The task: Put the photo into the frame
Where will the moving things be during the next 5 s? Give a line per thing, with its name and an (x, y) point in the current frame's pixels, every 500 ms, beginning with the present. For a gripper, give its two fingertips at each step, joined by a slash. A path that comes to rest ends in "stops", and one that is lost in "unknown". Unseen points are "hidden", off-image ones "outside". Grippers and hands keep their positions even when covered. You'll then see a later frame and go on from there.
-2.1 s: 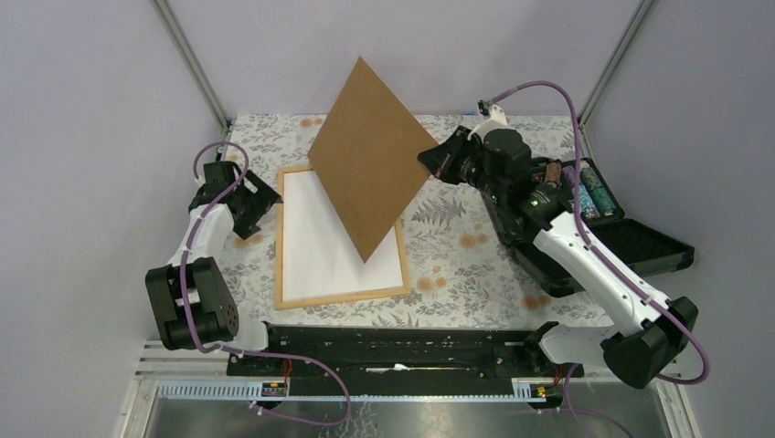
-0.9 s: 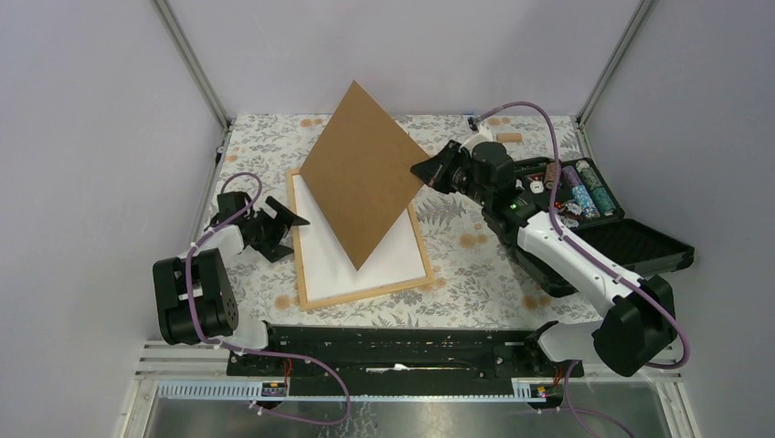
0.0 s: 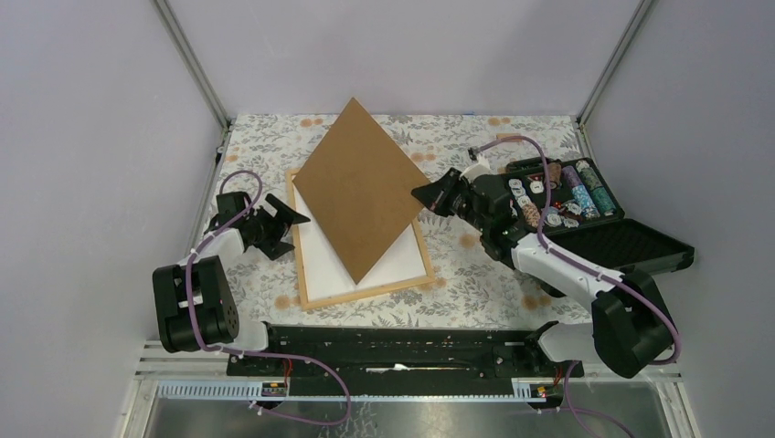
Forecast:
brown backing board: (360, 189) (361, 194) (362, 194) (359, 199) (357, 205) (356, 208) (362, 223) (368, 229) stops
wooden picture frame: (355, 229) (358, 226) (362, 223) (362, 224) (362, 223) (360, 223) (362, 224) (368, 229) stops
robot's left gripper: (293, 245)/(307, 219) (299, 249)/(312, 223) (305, 250)/(318, 225) (306, 250)/(319, 225) (308, 250)/(322, 226) (306, 249)/(320, 225) (307, 251)/(322, 227) (306, 252)/(322, 229) (308, 247)/(324, 224) stops
robot's right gripper: (413, 190)/(413, 190) (416, 202)/(416, 202) (416, 203)/(416, 203) (413, 213)/(413, 213) (409, 225)/(409, 225) (406, 228)/(407, 228) (411, 260)/(440, 264) (429, 262)/(457, 261) (414, 213)/(429, 214) (416, 222)/(431, 224) (417, 223)/(427, 224)

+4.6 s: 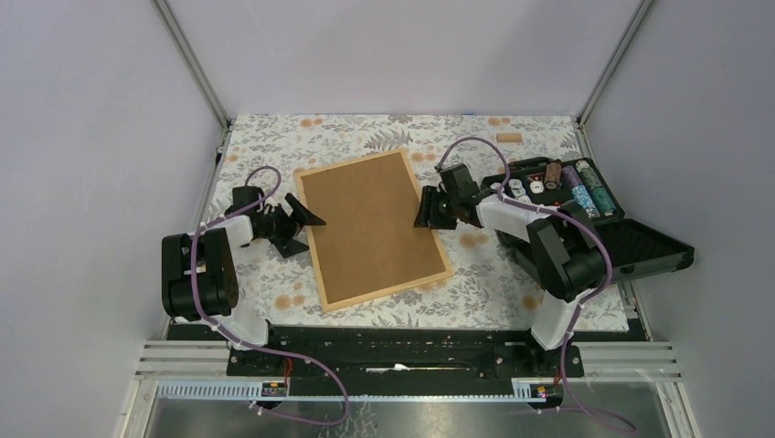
robot's right gripper: (416, 224)/(430, 225) (417, 223)/(426, 225) (412, 231)/(421, 233) (408, 248)/(431, 246) (396, 234)/(418, 232) (396, 245)/(422, 245) (423, 217)/(451, 221) (435, 244)/(444, 245) (436, 257)/(439, 257) stops

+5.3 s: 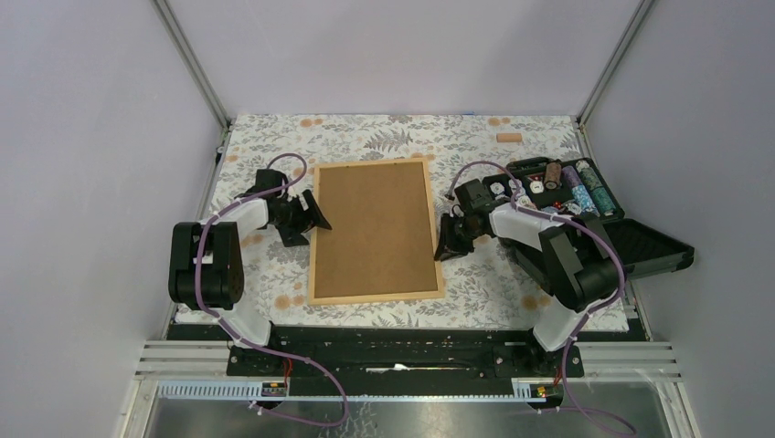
robot's right gripper: (436, 258)/(440, 259) (434, 258)/(438, 258) (433, 258)/(440, 259) (430, 258)/(439, 258) (422, 251)/(439, 251) (429, 212)/(445, 214) (433, 210)/(440, 211) (430, 212)/(437, 213) (427, 213)/(436, 215) (434, 206)/(441, 208) (432, 214)/(439, 215)

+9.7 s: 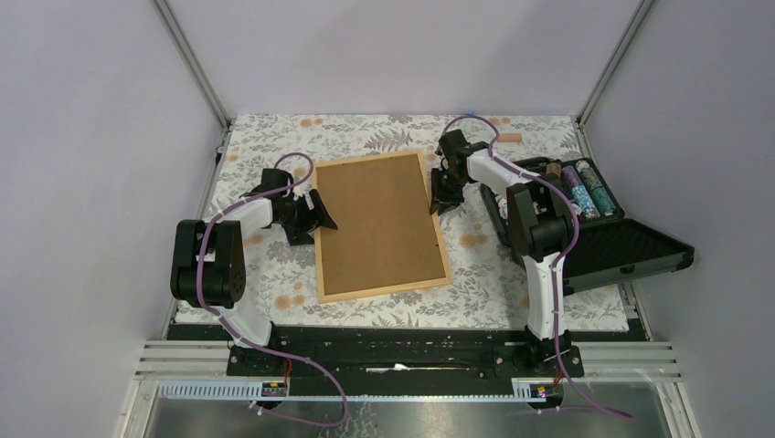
brown backing board: (379, 225) (379, 225) (379, 225) (379, 226) (376, 238) (378, 248) stops
wooden picture frame: (379, 225) (379, 225) (379, 225) (379, 226) (376, 238) (378, 248) stops
robot's right gripper: (433, 212)/(439, 213) (432, 212)/(439, 213) (431, 213)/(440, 214) (420, 211)/(436, 212) (424, 228)/(436, 230) (432, 239)/(443, 242) (444, 248)/(451, 250) (439, 257)/(446, 259) (439, 257)/(446, 260) (438, 258)/(445, 261) (428, 246)/(444, 252)

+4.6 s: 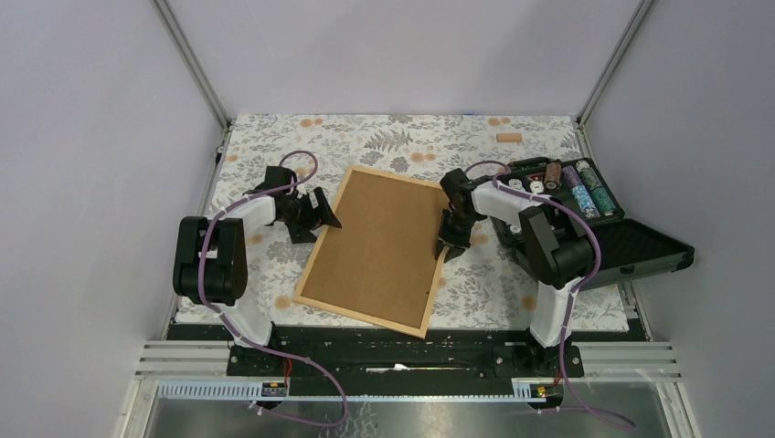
robot's right gripper: (437, 258)/(445, 261) (438, 227)/(453, 233) (449, 197)/(457, 200) (447, 208)/(455, 210) (445, 208)/(452, 211) (444, 209)/(451, 211) (433, 201)/(445, 205) (442, 200)/(449, 202) (441, 203)/(448, 205) stops

